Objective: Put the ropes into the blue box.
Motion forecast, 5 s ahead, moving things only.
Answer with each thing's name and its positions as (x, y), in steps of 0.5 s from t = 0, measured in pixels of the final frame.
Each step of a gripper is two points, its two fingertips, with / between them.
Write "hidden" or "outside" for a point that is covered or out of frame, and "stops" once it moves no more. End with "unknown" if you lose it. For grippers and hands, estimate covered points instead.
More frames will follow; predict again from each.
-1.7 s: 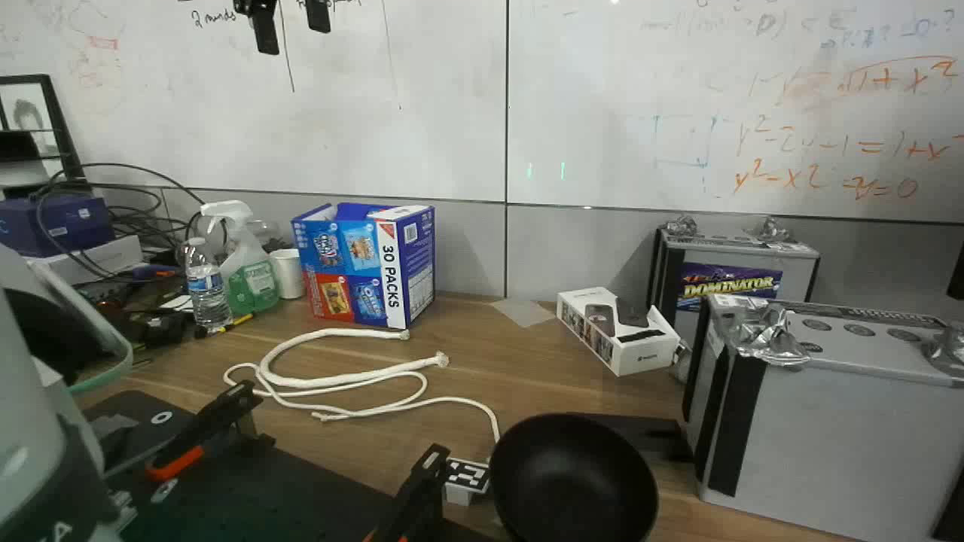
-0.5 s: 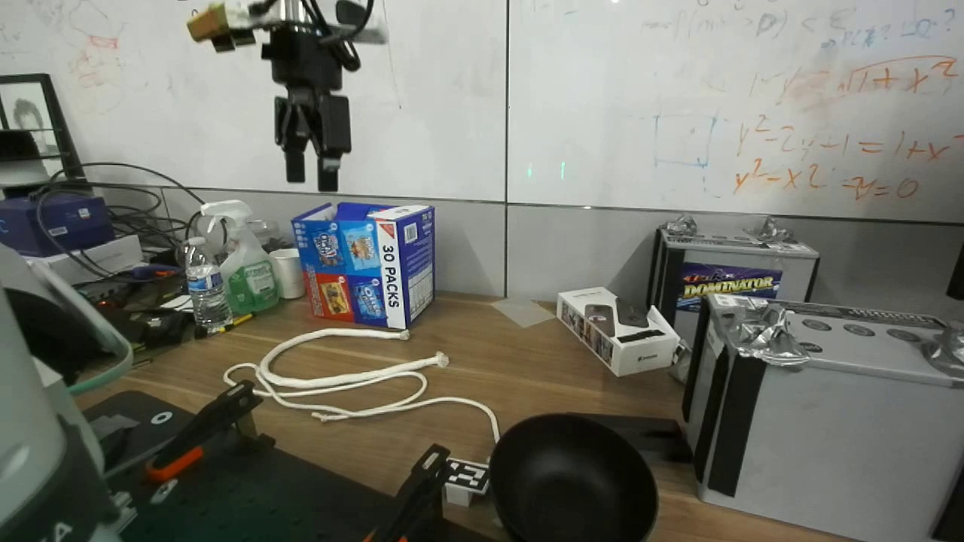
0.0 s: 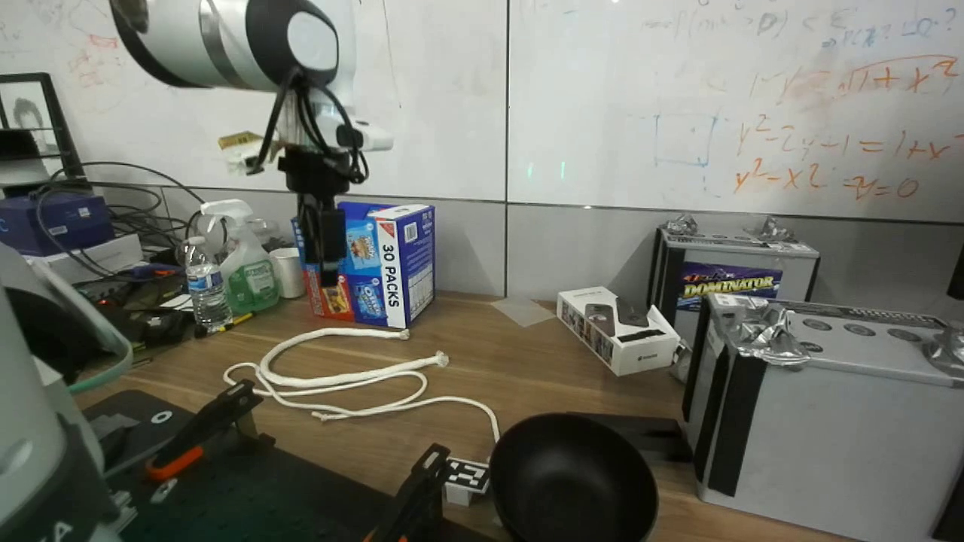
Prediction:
gripper: (330, 287)/(313, 266) (317, 364)/(304, 336) (315, 402)/(302, 371) (323, 421)/(310, 389) (336, 416)/(321, 385) (336, 421)/(321, 389) (338, 421)/(324, 390) (350, 420)/(334, 391) (348, 421)/(334, 391) (358, 416)/(347, 386) (362, 416)/(352, 385)

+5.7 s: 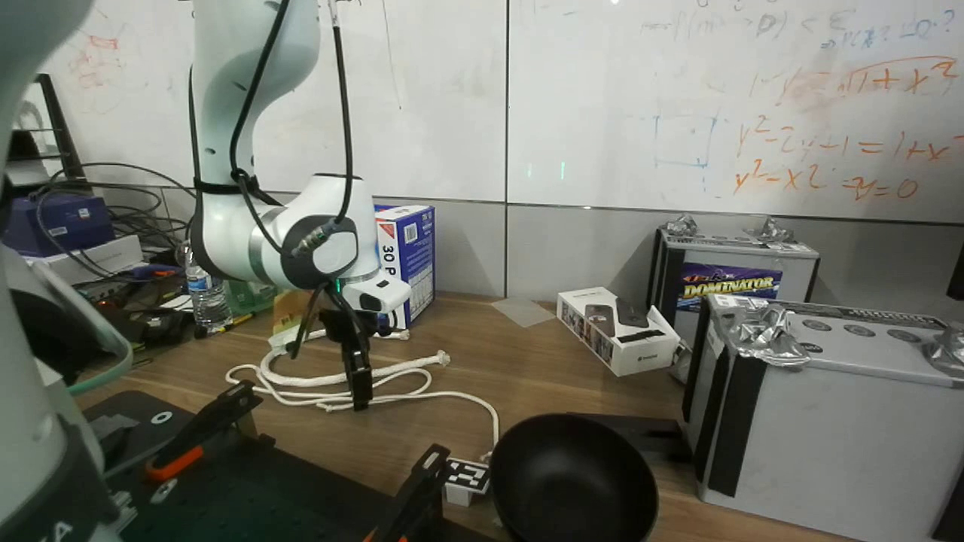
thin white rope: (361, 402) (362, 398) (369, 381) (370, 324) (384, 266) (357, 206) (331, 145) (315, 113) (326, 137) (340, 156) (345, 171)
gripper: (361, 411)/(355, 393) (360, 405)/(359, 401) (379, 367)/(377, 364) (382, 296)/(379, 293) (358, 211)/(354, 209) (332, 100)/(328, 99) (315, 29)/(310, 28) (312, 60)/(307, 58) (325, 87)/(320, 85) (346, 101)/(342, 100) (347, 113)/(343, 112)

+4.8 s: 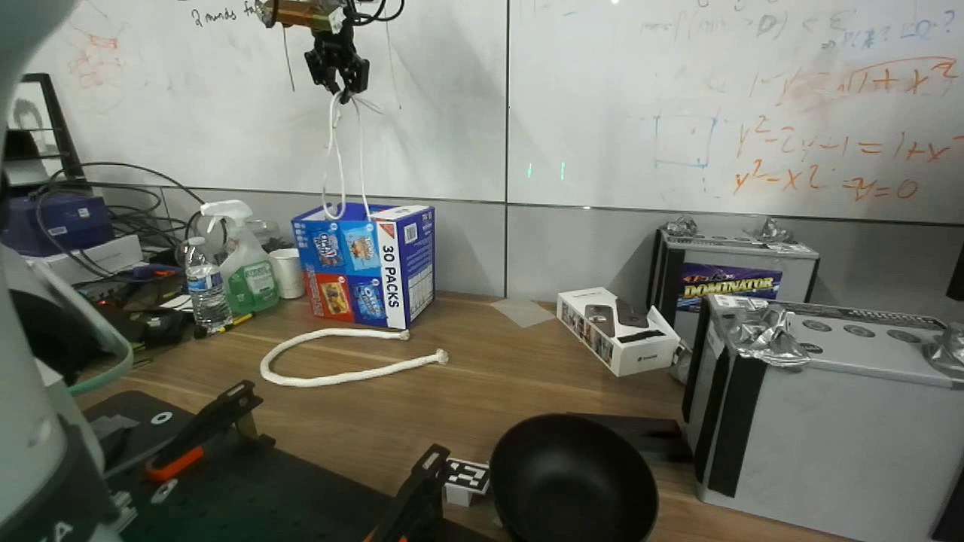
thin white rope: (345, 166) (345, 180) (341, 197) (341, 208) (342, 212) hidden hidden hidden hidden hidden hidden
gripper: (347, 107)/(343, 106) (347, 128)/(342, 127) (341, 150)/(336, 149) (339, 167)/(335, 166) (336, 172)/(332, 171) (340, 177)/(327, 175) (350, 185)/(314, 178) (320, 198)/(274, 191) (288, 254)/(237, 251) (296, 311)/(248, 310) (290, 342)/(243, 340)

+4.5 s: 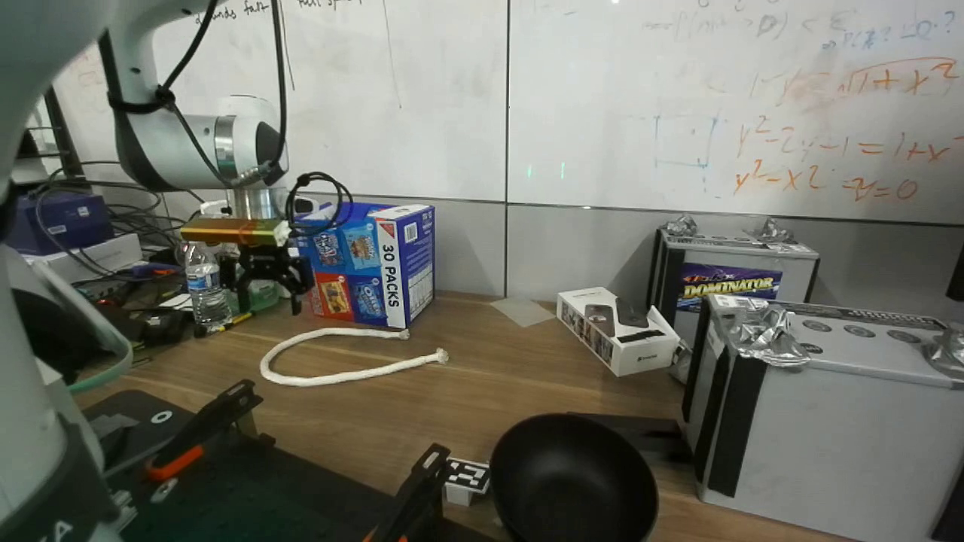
thick white rope: (348, 357) (348, 357) (348, 357) (348, 357) (348, 357) (348, 357) (348, 357) (335, 315) (317, 258) (300, 201) (305, 139)
gripper: (296, 314)/(247, 313) (290, 343)/(243, 341) (287, 354)/(241, 352) (287, 358)/(242, 354) (289, 361)/(245, 357) (289, 362)/(256, 359) (275, 359)/(267, 358) (289, 330)/(282, 329) (286, 236)/(278, 234) (283, 126)/(275, 124) (274, 17)/(266, 15)

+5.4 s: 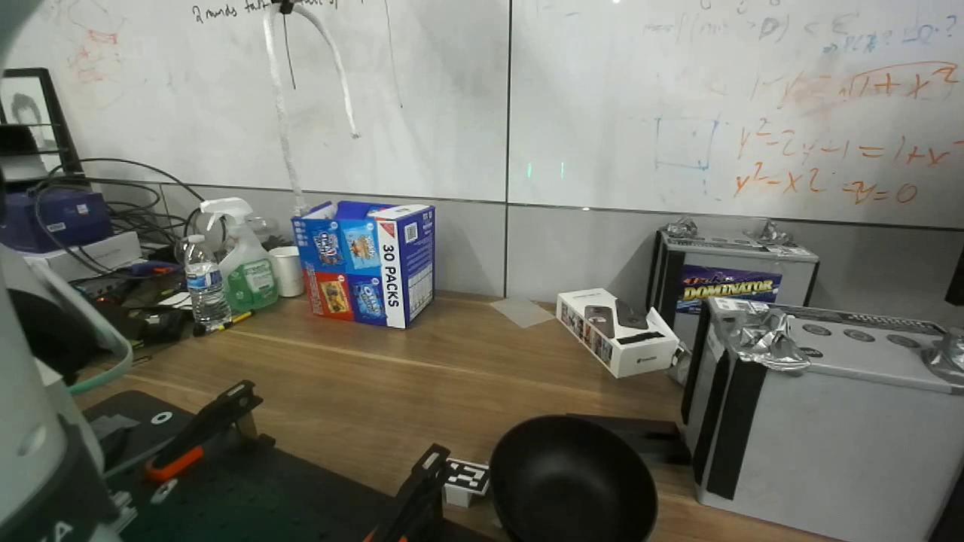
thick white rope: (309, 90) (329, 110) (326, 125) (319, 146) (316, 181) (327, 215) hidden hidden hidden hidden hidden
gripper: (289, 19)/(282, 16) (314, 43)/(308, 41) (318, 54)/(311, 52) (301, 83)/(295, 80) (301, 107)/(295, 104) (318, 118)/(299, 110) (332, 105)/(291, 95) (352, 35)/(295, 38) outside/(269, 3) (342, 30)/(267, 45) (367, 73)/(293, 82)

